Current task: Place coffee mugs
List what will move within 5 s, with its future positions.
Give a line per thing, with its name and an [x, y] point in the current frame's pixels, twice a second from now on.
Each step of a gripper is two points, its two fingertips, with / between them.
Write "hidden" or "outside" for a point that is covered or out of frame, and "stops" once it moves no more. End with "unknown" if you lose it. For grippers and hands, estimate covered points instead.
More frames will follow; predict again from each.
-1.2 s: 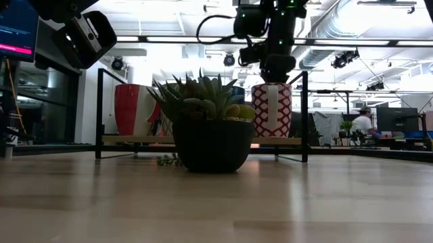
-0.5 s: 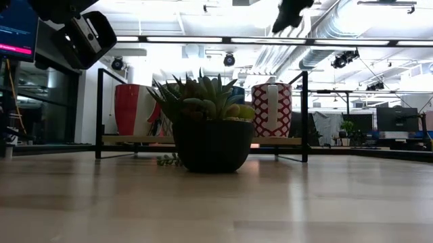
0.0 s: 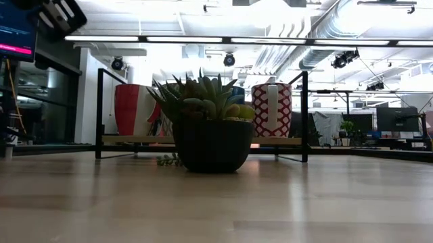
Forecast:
robot's left gripper: outside outside [62, 11]/outside [76, 16]/[67, 5] [75, 19]/[67, 7] [75, 19]/[67, 7] [75, 19]/[67, 8] [75, 19]/[67, 8] [75, 19]/[67, 7] [75, 19]/[67, 7] outside
robot's right gripper: outside outside [321, 14]/[317, 19] [322, 22]/[318, 27] [314, 34]/[312, 37] [329, 52]/[326, 55] [336, 67]/[333, 69] [343, 57]/[340, 59] [341, 65]/[340, 66] stops

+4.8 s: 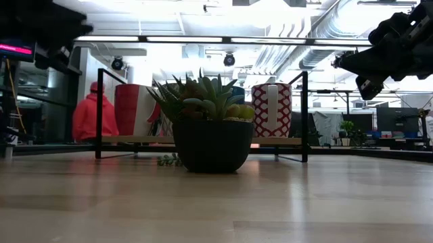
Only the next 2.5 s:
robot's left gripper: [90, 17]/[84, 8] [101, 5]/outside [107, 33]/[101, 26] [105, 42]/[100, 35] stops

